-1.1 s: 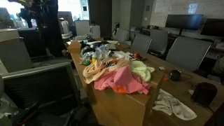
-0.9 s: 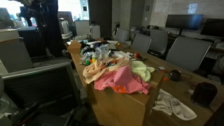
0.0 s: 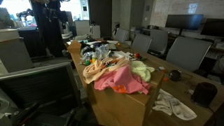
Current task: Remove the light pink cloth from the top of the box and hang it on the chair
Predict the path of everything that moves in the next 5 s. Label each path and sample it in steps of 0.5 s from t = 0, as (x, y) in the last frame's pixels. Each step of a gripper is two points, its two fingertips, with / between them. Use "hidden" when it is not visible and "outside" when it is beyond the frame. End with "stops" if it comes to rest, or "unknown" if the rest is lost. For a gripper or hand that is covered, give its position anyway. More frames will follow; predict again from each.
light pink cloth: (102, 68) (102, 68) (102, 68) (102, 68) (102, 68) (102, 68) (102, 68) (101, 68) (95, 60) (69, 51) (52, 49)
gripper: (64, 29)/(54, 26) (85, 33)/(78, 30) (91, 48)/(87, 43) (91, 58)/(88, 53) (92, 64)/(90, 58) (96, 67)/(97, 62) (96, 70)/(96, 66) (94, 66)/(94, 65) (84, 47)/(84, 46) (62, 32)/(62, 32) (41, 28)/(40, 28)

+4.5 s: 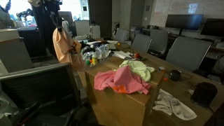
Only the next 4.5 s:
light pink cloth: (68, 50) (51, 49) (43, 50) (47, 52) (48, 54) (47, 55) (47, 62) (50, 73) stops
gripper: (60, 32)/(60, 32) (40, 28)/(39, 28) (38, 29)/(37, 29) (45, 36)/(44, 36) (46, 41)/(45, 41) (44, 43)/(43, 43) (42, 46)/(41, 46) (44, 48)/(38, 46) (55, 41)/(46, 38) (71, 33)/(65, 26)

